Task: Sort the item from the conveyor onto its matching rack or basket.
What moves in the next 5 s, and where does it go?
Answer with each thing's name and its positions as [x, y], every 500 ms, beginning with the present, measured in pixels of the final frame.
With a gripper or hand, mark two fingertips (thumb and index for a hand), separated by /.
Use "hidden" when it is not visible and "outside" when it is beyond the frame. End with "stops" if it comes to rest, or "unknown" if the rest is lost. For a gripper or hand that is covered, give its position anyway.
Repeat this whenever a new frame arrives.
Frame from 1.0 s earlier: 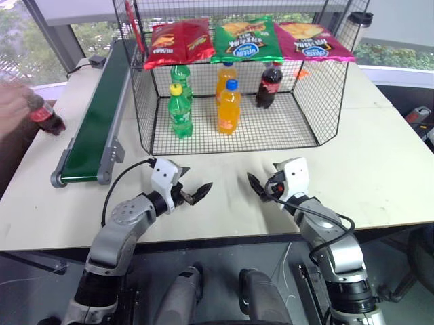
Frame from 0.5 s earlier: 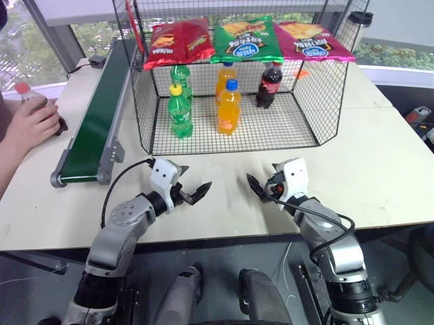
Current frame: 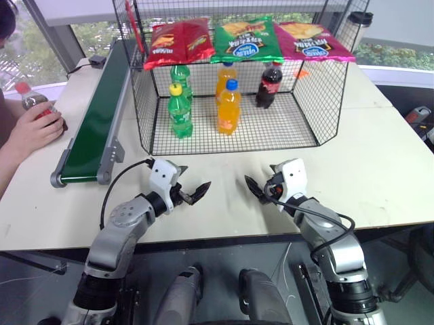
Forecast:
cola bottle with red cap: [41, 108] [41, 100] [101, 34] [106, 48] [98, 63] [88, 83] [77, 108] [60, 135] [56, 128] [161, 128] [185, 142]
left gripper: [189, 167]/[211, 181] [187, 168]/[210, 183] [149, 156]/[182, 166] [79, 152]/[113, 154] [54, 157]/[88, 153] [56, 154]/[90, 151] [54, 148]/[88, 148] [54, 145]/[91, 144] [62, 132]/[98, 134] [156, 139]/[187, 153] [180, 151]/[208, 167]
right gripper: [244, 175]/[269, 165] [242, 176]/[266, 165] [229, 175]/[248, 156] [214, 183]/[230, 159] [212, 184]/[228, 160] [211, 190]/[224, 165] [210, 191]/[223, 165] [210, 190]/[224, 163] [212, 189]/[226, 163] [213, 168]/[228, 142] [212, 164]/[227, 138]
human hand: [35, 105]/[52, 103] [35, 99]/[54, 97] [94, 30]/[111, 27] [52, 37]/[70, 45] outside outside outside outside outside outside outside

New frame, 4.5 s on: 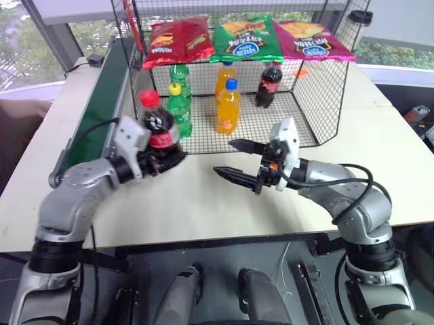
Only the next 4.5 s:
cola bottle with red cap: [161, 128] [185, 142] [210, 156] [224, 163] [224, 162] [230, 152] [261, 118] [274, 111] stops
left gripper: [156, 139]/[187, 153] [180, 151]/[208, 167] [205, 163]/[228, 180] [219, 169]/[239, 188] [218, 168]/[239, 186] [212, 160]/[238, 179] [200, 156]/[223, 174] [197, 154]/[220, 172] stops
right gripper: [213, 168]/[228, 142] [212, 164]/[227, 138] [210, 160]/[226, 134] [213, 148]/[227, 133] [214, 146]/[227, 133] [221, 137]/[234, 125] [256, 96]/[269, 88] [272, 90]/[284, 84] [273, 92]/[287, 86] [266, 90]/[288, 84]

